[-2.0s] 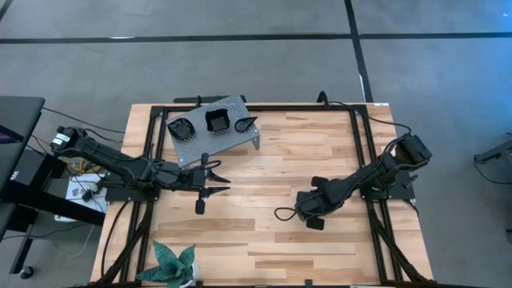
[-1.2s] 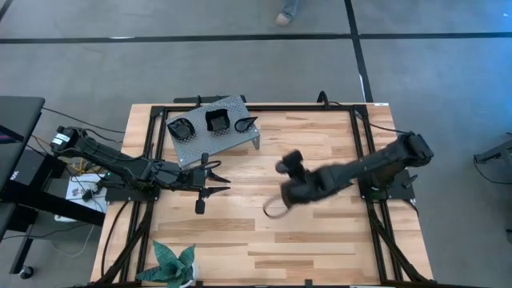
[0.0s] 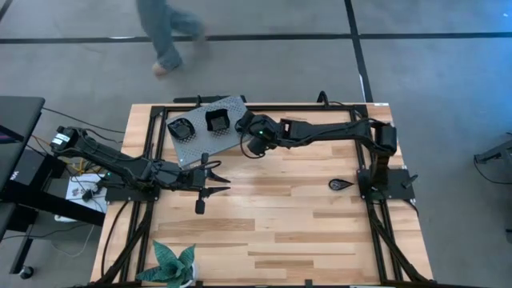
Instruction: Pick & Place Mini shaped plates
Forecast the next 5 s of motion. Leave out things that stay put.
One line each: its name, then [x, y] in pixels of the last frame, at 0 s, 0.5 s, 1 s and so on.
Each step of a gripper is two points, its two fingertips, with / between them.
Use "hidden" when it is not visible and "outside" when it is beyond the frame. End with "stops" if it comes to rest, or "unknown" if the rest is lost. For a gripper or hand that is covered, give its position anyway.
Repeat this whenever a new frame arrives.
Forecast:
robot's right gripper: [248, 127]/[248, 127] [247, 126]/[244, 124] [241, 136]/[239, 134] [232, 143]/[230, 140] [228, 140]/[228, 140] [229, 132]/[229, 132] [234, 128]/[234, 128] [259, 139]/[259, 139] [316, 178]/[316, 178] [332, 195]/[333, 190] [338, 196]/[339, 187]

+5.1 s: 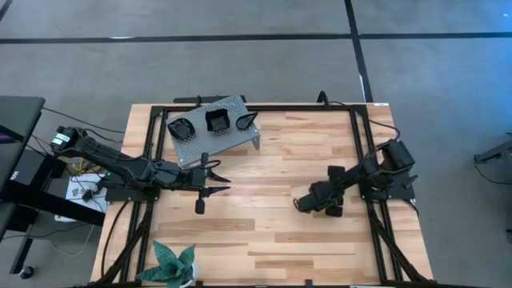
black teardrop mini plate: hidden [340, 185] [304, 161] [268, 137] [247, 123] [247, 124] [247, 124] [246, 124] stops
robot's right gripper: [338, 194]/[339, 184] [336, 188]/[336, 187] [293, 180]/[293, 179] [247, 140]/[247, 140] [250, 120]/[249, 119] [249, 123]/[248, 120] [253, 129]/[252, 126] [249, 129]/[248, 126] [244, 126]/[244, 126] [246, 125]/[246, 125] [237, 135]/[237, 135]

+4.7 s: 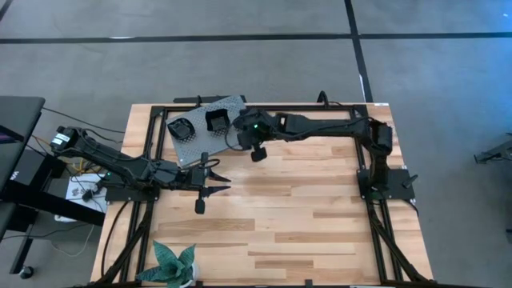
robot's left gripper: [231, 182]/[231, 187] [231, 182]/[231, 187] [231, 182]/[231, 187] [228, 168]/[229, 173] [197, 163]/[198, 168] [188, 177]/[187, 182] [193, 182]/[193, 186] [199, 187]/[198, 192] [198, 184]/[197, 189] [196, 180]/[195, 185] [195, 185]/[194, 189]
robot's right gripper: [238, 135]/[238, 135] [236, 135]/[236, 135] [237, 126]/[237, 126] [252, 138]/[252, 137] [304, 139]/[304, 139] [326, 148]/[326, 148] [324, 151]/[324, 151] [324, 151]/[324, 151] [320, 154]/[320, 154] stops

